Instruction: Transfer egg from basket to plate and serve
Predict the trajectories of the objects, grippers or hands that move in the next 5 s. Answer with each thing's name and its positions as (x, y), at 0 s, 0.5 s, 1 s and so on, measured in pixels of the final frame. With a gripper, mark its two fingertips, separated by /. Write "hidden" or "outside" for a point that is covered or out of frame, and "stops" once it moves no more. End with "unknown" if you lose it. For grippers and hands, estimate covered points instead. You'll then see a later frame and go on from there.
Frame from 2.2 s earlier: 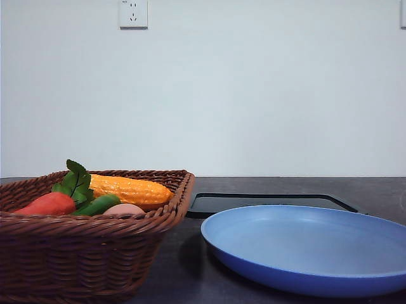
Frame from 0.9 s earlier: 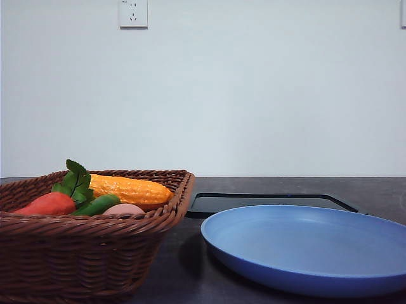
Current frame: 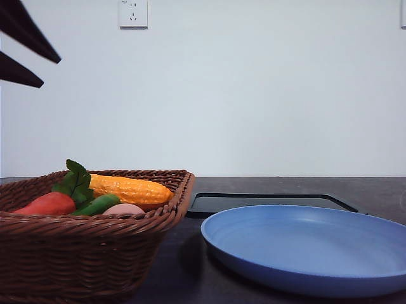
brown egg: (124, 221) (124, 221) (124, 221) (124, 221) (124, 221) (124, 221) (121, 221) (118, 197) (142, 121) (198, 50) (250, 85)
blue plate: (313, 250) (313, 250) (313, 250) (311, 246) (312, 243) (313, 243) (313, 243) (314, 243) (314, 221) (303, 160) (273, 135)
robot's left gripper: (42, 81)/(60, 55) (42, 82)/(60, 55) (38, 86)/(57, 59) (50, 88)/(77, 42) (86, 169)/(130, 138) (100, 241)/(148, 227) (115, 250)/(147, 242) (122, 247)/(137, 244) (157, 100)/(170, 94) (216, 44)/(228, 36) (266, 103)/(284, 95)
robot's right gripper: outside (386, 217)/outside (388, 253)/(396, 257) (388, 243)/(388, 243) (388, 231)/(388, 231) (388, 231)/(388, 231) (387, 231)/(387, 231) (387, 231)/(387, 231) (402, 230)/(402, 230) (367, 149)/(367, 149) (338, 142)/(338, 142)

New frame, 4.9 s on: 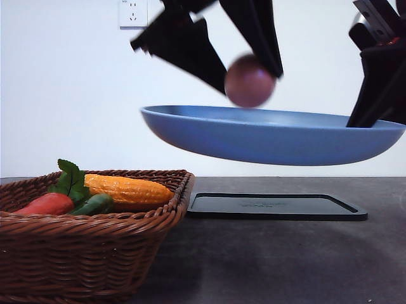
brown egg: (250, 81) (252, 110) (254, 130) (255, 148) (257, 167) (249, 175) (241, 184) (233, 189) (230, 189) (228, 189) (226, 188)
blue plate: (273, 135) (272, 138) (268, 148) (262, 160) (256, 172) (260, 181) (264, 190) (266, 195) stops
robot's left gripper: (262, 78)/(277, 70) (255, 128)/(293, 114) (212, 41)/(246, 22) outside outside outside outside outside outside outside outside
robot's right gripper: (343, 143)/(343, 143) (338, 143)/(338, 143) (345, 149)/(345, 149) (317, 155)/(317, 155) (297, 177)/(297, 177) (309, 200)/(314, 203) (315, 189)/(328, 196) (353, 102)/(353, 102) outside (354, 57)/(354, 57) (354, 78)/(354, 78)

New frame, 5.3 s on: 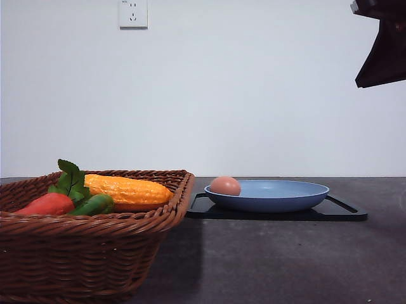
robot's right gripper: (354, 78)/(354, 78) (353, 78)/(353, 78) (354, 78)/(354, 78) (354, 78)/(354, 78) (353, 78)/(353, 78) outside outside outside stops

